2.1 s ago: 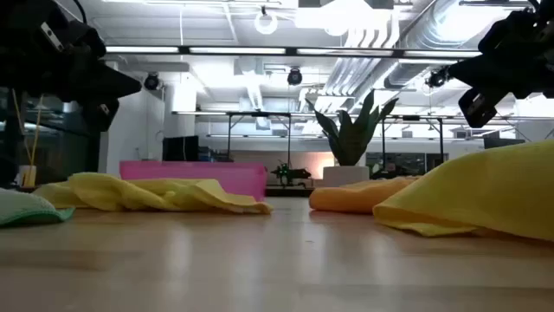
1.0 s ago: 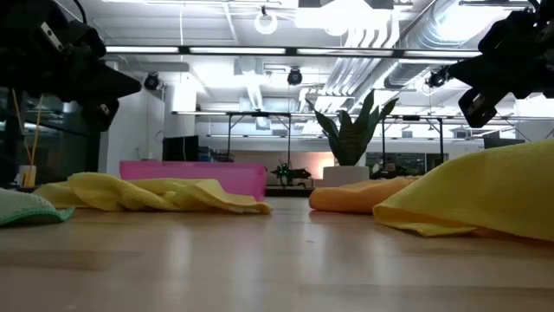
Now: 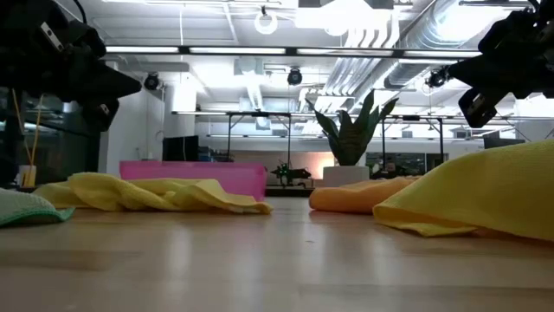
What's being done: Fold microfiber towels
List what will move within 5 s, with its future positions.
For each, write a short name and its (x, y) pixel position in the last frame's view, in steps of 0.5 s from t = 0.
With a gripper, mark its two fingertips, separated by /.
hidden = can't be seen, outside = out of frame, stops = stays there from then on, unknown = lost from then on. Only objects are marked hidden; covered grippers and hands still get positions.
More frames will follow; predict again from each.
yellow microfiber towel: (149, 195) (149, 195) (149, 195) (149, 195) (149, 195) (149, 195) (149, 195) (149, 195) (146, 194) (151, 192) (180, 185)
robot's left gripper: (139, 88)/(139, 88) (139, 88)/(139, 88) (139, 88)/(139, 88) (139, 88)/(139, 88) (149, 34)/(149, 34) (160, 30)/(159, 21) (75, 126)/(71, 121) (34, 186)/(24, 190) (15, 203)/(11, 207) (40, 193)/(39, 194) (129, 132)/(129, 132)

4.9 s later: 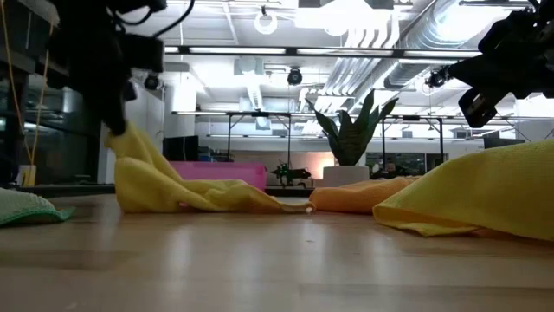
yellow microfiber towel: (180, 185) (179, 184) (179, 184) (178, 184) (177, 184) (177, 184) (177, 184) (190, 183) (203, 182) (216, 181) (218, 181)
robot's left gripper: (124, 136)/(124, 136) (132, 132)/(132, 132) (134, 131)/(134, 131) (134, 131)/(134, 131) (134, 131)/(134, 131) (134, 131)/(134, 131) (134, 131)/(134, 131) (148, 107)/(148, 107) (150, 146)/(146, 146) (131, 119)/(122, 106) (110, 171)/(97, 159)
robot's right gripper: (449, 74)/(449, 74) (430, 45)/(430, 45) (422, 6)/(422, 6) (342, 34)/(342, 35) (318, 142)/(314, 148) (310, 211)/(303, 207) (306, 209)/(305, 208) (299, 126)/(298, 126) (310, 134)/(310, 134) (314, 136)/(314, 136) (316, 137)/(316, 137)

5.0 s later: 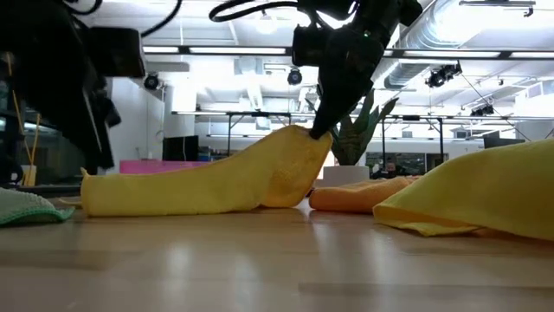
yellow microfiber towel: (218, 181) (217, 181) (228, 154) (239, 128) (241, 114) (230, 121) (216, 135) (201, 151) (198, 170) (205, 185) (205, 187)
robot's left gripper: (110, 171)/(97, 159) (106, 195)/(99, 192) (147, 71)/(147, 71) (162, 29)/(162, 29) (160, 23)/(160, 23) (129, 43)/(129, 43) (32, 79)/(32, 79) outside (66, 142)/(66, 142) (101, 160)/(101, 160) (105, 162)/(105, 162)
robot's right gripper: (316, 137)/(316, 137) (313, 136)/(313, 136) (313, 76)/(313, 76) (326, 31)/(326, 31) (329, 20)/(329, 20) (344, 48)/(344, 48) (383, 72)/(383, 72) (411, 75)/(411, 75) (323, 122)/(323, 122) (321, 156)/(321, 156) (318, 158)/(318, 158)

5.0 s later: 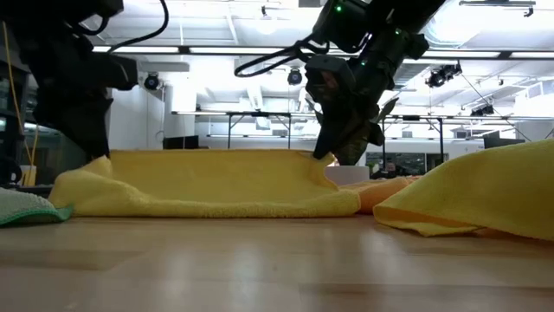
yellow microfiber towel: (205, 187) (209, 202) (209, 202) (209, 202) (185, 203) (161, 204) (161, 204) (161, 204) (160, 204) (155, 204) (151, 204)
robot's left gripper: (105, 162)/(105, 162) (97, 152)/(102, 152) (121, 127)/(123, 115) (117, 182)/(117, 182) (85, 206)/(85, 206) (86, 179)/(86, 179) (94, 143)/(94, 140) (91, 139)/(91, 121) (71, 164)/(87, 153) (55, 194)/(81, 190) (40, 209)/(64, 209)
robot's right gripper: (318, 158)/(318, 158) (308, 146)/(320, 156) (327, 108)/(335, 121) (326, 106)/(335, 119) (324, 105)/(334, 119) (322, 103)/(332, 117) stops

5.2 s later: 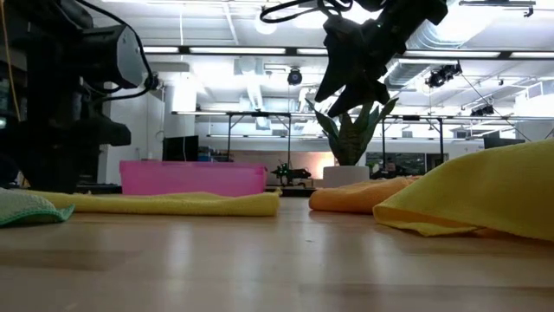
yellow microfiber towel: (149, 204) (146, 199) (126, 184) (145, 186) (164, 187) (182, 191) (192, 200) (192, 200) (193, 200) (197, 200) (199, 167)
robot's left gripper: (45, 209)/(57, 209) (73, 191)/(73, 191) (83, 143)/(84, 143) (118, 113)/(118, 113) (186, 141)/(186, 141) (224, 165)/(226, 163) (233, 159)/(246, 143) (172, 145)/(186, 132) (137, 198)/(157, 187) (153, 212)/(171, 201) (184, 137)/(184, 136)
robot's right gripper: (318, 102)/(329, 115) (317, 103)/(330, 115) (311, 97)/(324, 111) (300, 84)/(314, 101) (295, 77)/(308, 95) stops

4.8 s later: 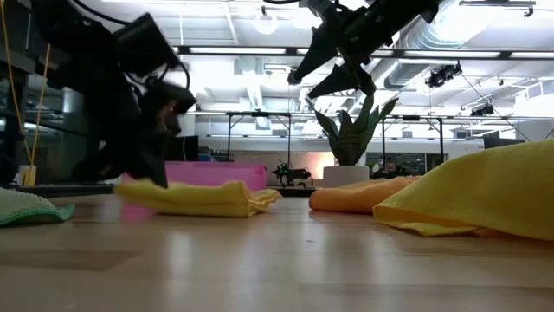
yellow microfiber towel: (199, 198) (199, 120) (229, 115) (206, 138) (184, 161) (169, 176) (166, 180) (163, 185) (167, 187) (181, 188) (192, 188)
pink plastic bin: (193, 182) (193, 182) (193, 182) (193, 182) (193, 182) (193, 182) (193, 182) (193, 182) (198, 182) (210, 182) (220, 182)
robot's left gripper: (165, 190)/(167, 189) (205, 71)/(205, 71) (226, 83)/(226, 83) (210, 138)/(210, 138) (169, 155)/(169, 155) (169, 155)/(170, 155) (178, 139)/(187, 138) (193, 159)/(194, 159) (194, 191)/(194, 191) (221, 196)/(221, 196) (232, 172)/(232, 172)
robot's right gripper: (296, 79)/(309, 96) (290, 70)/(303, 88) stops

